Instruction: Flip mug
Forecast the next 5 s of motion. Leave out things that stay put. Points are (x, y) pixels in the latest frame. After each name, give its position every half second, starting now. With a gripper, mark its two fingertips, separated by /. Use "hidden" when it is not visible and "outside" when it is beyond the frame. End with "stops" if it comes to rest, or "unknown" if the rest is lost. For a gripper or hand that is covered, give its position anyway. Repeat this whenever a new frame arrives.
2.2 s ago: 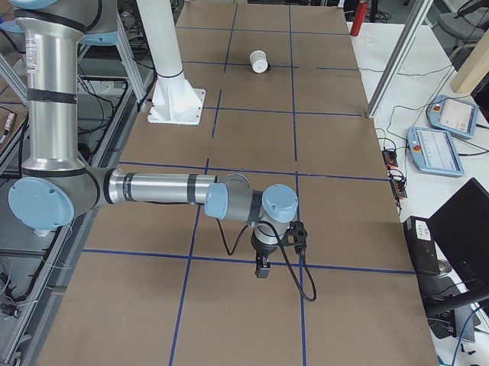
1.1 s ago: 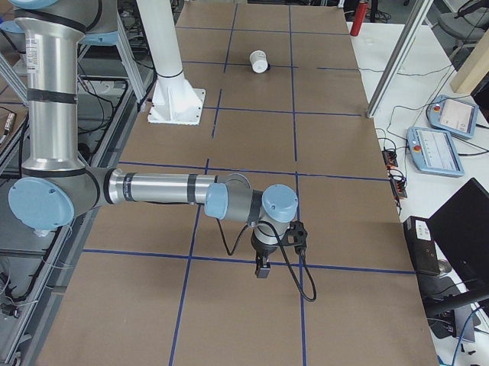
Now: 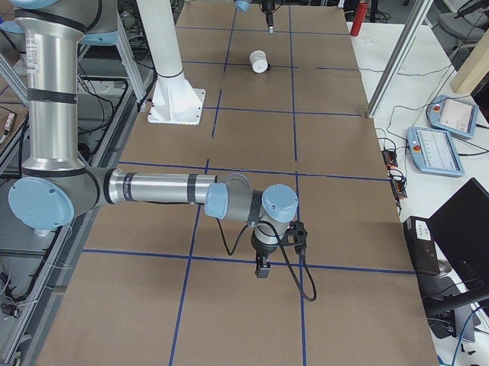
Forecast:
white mug: (259, 62) (259, 62) (259, 62) (259, 62) (260, 62) (261, 63) (261, 65) (265, 68) (271, 70) (271, 81) (269, 93)
robot's left gripper: (267, 35)/(268, 38) (256, 51)/(260, 48) (257, 54)/(261, 47) (257, 58)/(260, 49) (256, 60)/(259, 52) (258, 58)/(258, 57) (258, 59)/(259, 59) (262, 58)/(262, 57) (271, 66)/(272, 66) (274, 82)/(274, 82) (270, 94)/(271, 95)

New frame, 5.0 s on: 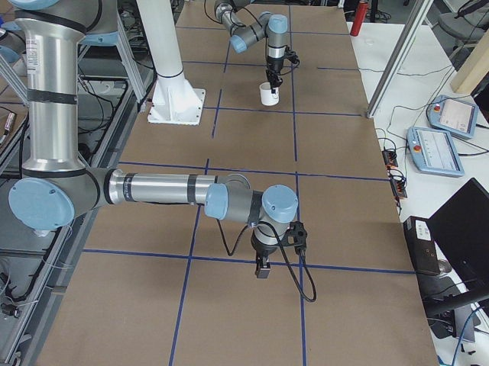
white mug: (269, 94) (269, 97) (268, 100) stops
robot's left gripper: (270, 95)/(271, 96) (272, 101)/(272, 101) (269, 102)/(270, 104) (265, 90)/(270, 97) (270, 60)/(271, 67) (280, 26)/(277, 34) outside/(274, 4) outside outside stops

